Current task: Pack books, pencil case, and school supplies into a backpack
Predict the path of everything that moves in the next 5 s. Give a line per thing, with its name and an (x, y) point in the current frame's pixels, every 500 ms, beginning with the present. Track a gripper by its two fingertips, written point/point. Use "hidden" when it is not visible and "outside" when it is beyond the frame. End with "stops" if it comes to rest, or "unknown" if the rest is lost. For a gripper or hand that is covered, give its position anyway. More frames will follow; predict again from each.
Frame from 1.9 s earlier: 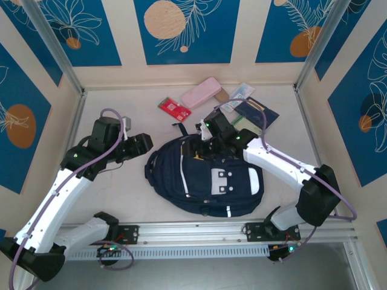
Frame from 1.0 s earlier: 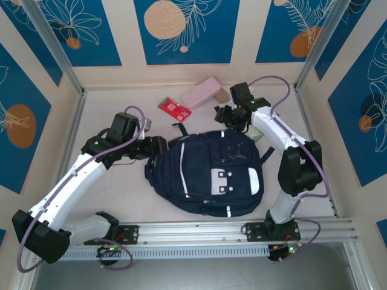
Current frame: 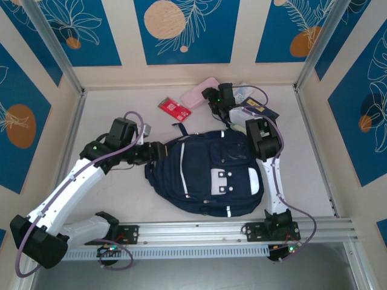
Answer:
pink pencil case: (201, 93) (201, 93) (201, 92) (210, 74) (225, 104) (215, 119) (212, 116) (210, 115) (199, 113) (170, 117) (140, 129)
robot's left gripper: (149, 153)/(161, 150) (147, 156)/(159, 153) (145, 157)/(158, 154) (140, 153)/(153, 149) (147, 145)/(160, 136) (175, 131)/(182, 119) (185, 127)/(189, 115) (190, 116)/(191, 112) (187, 118)/(189, 113) (133, 127)/(136, 123) (105, 143)/(110, 139)
robot's right gripper: (210, 90)/(216, 100) (209, 87)/(212, 95) (209, 88)/(211, 92) (220, 70)/(223, 73) (237, 98)/(240, 102) (230, 112)/(231, 117) (226, 110)/(225, 114) (225, 108)/(224, 113) (228, 109)/(228, 119) (218, 134)/(225, 140) (174, 155)/(191, 154)

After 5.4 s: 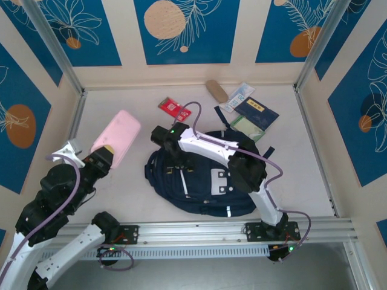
pink pencil case: (116, 139) (120, 140) (135, 141) (158, 149) (181, 161) (200, 170) hidden hidden hidden hidden hidden
navy backpack: (206, 173) (206, 173) (206, 169) (208, 166) (209, 164) (211, 162) (213, 161) (211, 167) (208, 177) (207, 181) (207, 181)
robot's left gripper: (95, 149)/(100, 145) (97, 149)/(101, 145) (111, 143)/(117, 139) (149, 151)/(154, 149) (171, 158)/(175, 156) (200, 166)/(204, 163) (212, 172)/(222, 166) (178, 160)/(190, 155) (143, 150)/(157, 143) (138, 147)/(154, 141) (161, 118)/(175, 113)
robot's right gripper: (176, 165)/(190, 164) (180, 161)/(180, 161) (199, 145)/(200, 145) (207, 136)/(207, 136) (206, 134)/(206, 134) (205, 130)/(206, 130) (206, 129)/(206, 129) (210, 132)/(211, 132) (192, 153)/(195, 154) (195, 148)/(205, 148) (218, 143)/(227, 145)

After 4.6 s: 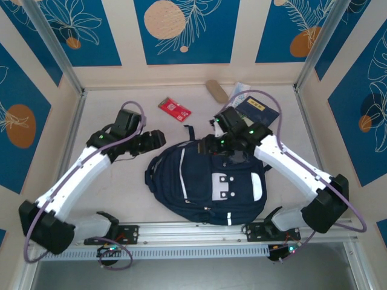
red stationery packet: (175, 109) (175, 109) (175, 109) (171, 116) (155, 137) (138, 162) (133, 170) (134, 170) (139, 176) (145, 181) (149, 184)
navy backpack: (207, 181) (207, 181) (207, 181) (207, 181) (207, 181) (207, 182) (207, 182) (212, 178) (221, 174) (230, 170) (236, 168)
green book: (249, 127) (249, 127) (249, 127) (249, 127) (249, 127) hidden (249, 127) (249, 127) (253, 127) (257, 126) (260, 126)
robot's left gripper: (141, 144)/(157, 138) (166, 114)/(179, 109) (174, 110)/(185, 103) (168, 119)/(179, 111) (152, 140)/(164, 132) (136, 164)/(148, 156) (129, 172)/(141, 162) (129, 173)/(140, 163) (136, 176)/(148, 169) (135, 181)/(147, 175) (129, 188)/(131, 186)
robot's right gripper: (206, 143)/(216, 144) (219, 145)/(227, 147) (227, 155)/(235, 158) (229, 159)/(237, 162) (224, 156)/(232, 159) (189, 144)/(197, 145) (160, 171)/(164, 170) (166, 186)/(171, 184) (186, 153)/(192, 153) (172, 147)/(178, 147) (161, 166)/(169, 166)

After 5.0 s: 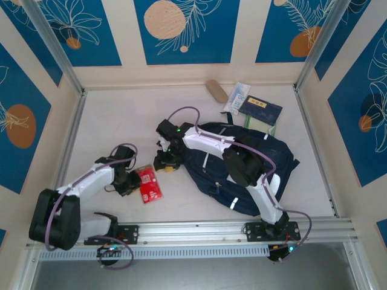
red stationery packet: (149, 184) (148, 185) (147, 185) (146, 185) (148, 187) (153, 188) (156, 189) (159, 186) (161, 184) stops
robot's left gripper: (129, 188)/(131, 187) (130, 189)/(132, 188) (131, 189)/(132, 188) (131, 189)/(132, 188) (133, 187)/(134, 186) (134, 187)/(136, 185) (140, 185)/(141, 184) (143, 183)/(143, 182) stops
robot's right gripper: (161, 166)/(169, 166) (154, 174)/(162, 174) (149, 175)/(156, 176) (151, 176)/(156, 176) (155, 184)/(161, 181) (167, 181)/(176, 180) (162, 186)/(171, 185) (157, 184)/(165, 185) (162, 176)/(170, 175) (162, 167)/(171, 166) (161, 174)/(169, 172)

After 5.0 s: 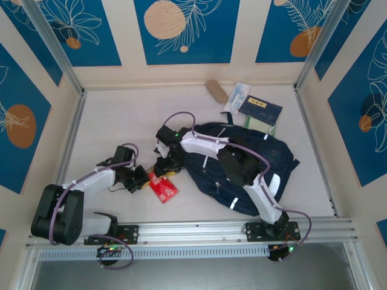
red stationery packet: (161, 184) (158, 186) (169, 167) (193, 144) (195, 124) (194, 123) (183, 127) (167, 135) (154, 142) (149, 146) (167, 151)
navy backpack: (236, 168) (236, 168) (236, 168) (236, 168) (236, 168) (236, 168) (236, 168) (236, 168) (234, 167) (227, 166) (221, 164)
robot's left gripper: (144, 182)/(144, 182) (144, 182)/(144, 181) (140, 180)/(150, 172) (164, 158)/(172, 150) (179, 137)/(183, 125) (181, 122)/(181, 120) (171, 124)/(171, 124) (143, 134)/(143, 134) (137, 141)/(138, 141) (135, 142)/(135, 142) (155, 145)/(156, 145)
robot's right gripper: (161, 174)/(169, 172) (156, 175)/(159, 175) (170, 156)/(171, 157) (199, 130)/(200, 131) (206, 108)/(206, 110) (206, 114)/(206, 116) (213, 119)/(215, 127) (215, 133)/(224, 140) (208, 141)/(213, 143) (202, 136)/(203, 136) (210, 141)/(210, 141)

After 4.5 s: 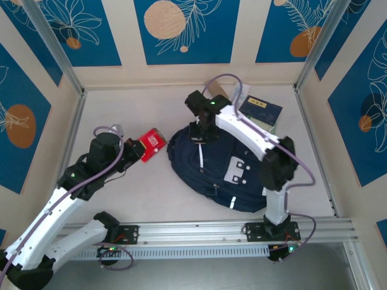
red stationery packet: (149, 146) (167, 151) (185, 155) hidden hidden hidden hidden hidden hidden hidden hidden
navy backpack: (227, 166) (221, 164) (215, 161) (212, 161) (209, 163) (209, 165) (208, 167) stops
robot's left gripper: (135, 142)/(135, 142) (155, 145)/(155, 145) (177, 149)/(177, 149) (209, 153)/(213, 151) (189, 148)/(199, 145) (143, 141)/(156, 134) (146, 143)/(159, 137) (150, 148)/(163, 143) (151, 152)/(163, 147) (151, 157)/(163, 152) (151, 161)/(164, 155)
robot's right gripper: (203, 136)/(203, 136) (210, 141)/(210, 141) (213, 133)/(213, 134) (207, 135)/(207, 135) (209, 135)/(209, 135) (195, 146)/(203, 147) (214, 121)/(225, 123) (230, 100)/(248, 104) (221, 80)/(238, 84) (219, 92)/(234, 95) (220, 92)/(234, 95)

